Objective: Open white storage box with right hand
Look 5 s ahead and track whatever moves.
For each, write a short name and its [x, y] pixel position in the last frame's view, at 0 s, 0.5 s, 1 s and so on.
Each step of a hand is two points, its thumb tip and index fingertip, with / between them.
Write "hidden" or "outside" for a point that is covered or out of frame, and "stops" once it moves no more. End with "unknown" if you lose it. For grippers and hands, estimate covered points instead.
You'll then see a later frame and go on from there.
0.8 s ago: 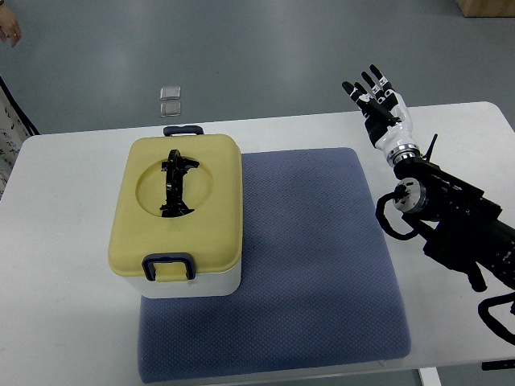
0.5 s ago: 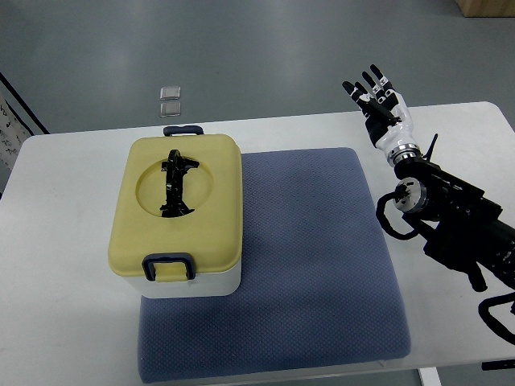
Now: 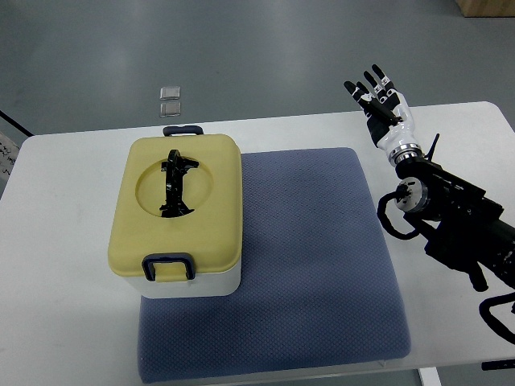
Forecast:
yellow box lid: [177, 203] [177, 203] [177, 203] [177, 203] [177, 203] [177, 203] [178, 203] [179, 203] [165, 198] [180, 144] [282, 97]
white and black robot hand: [360, 100]/[347, 83] [357, 83]/[343, 68] [338, 72]/[323, 46] [263, 97]/[233, 33] [216, 163]/[138, 131] [212, 183]/[147, 169] [199, 190]/[158, 189] [193, 189]/[169, 196] [174, 182]/[151, 191] [190, 124]/[165, 128] [295, 77]/[271, 75]

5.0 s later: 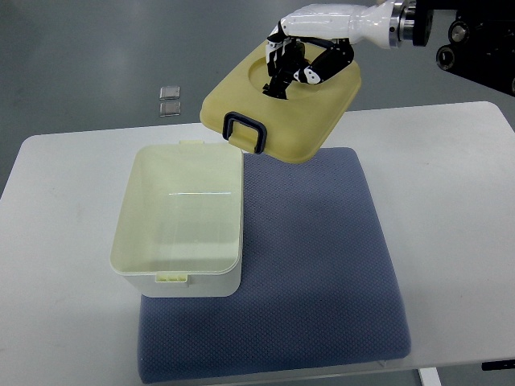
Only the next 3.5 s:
yellow box lid: [282, 97] [327, 130] [328, 174] [315, 197] stops
white and black robot hand: [295, 76]/[272, 75] [340, 113]/[320, 109] [340, 158]/[321, 154] [324, 186]/[305, 183] [328, 197]/[294, 165] [328, 175]/[298, 120] [336, 117]/[336, 66] [354, 94]/[369, 66]

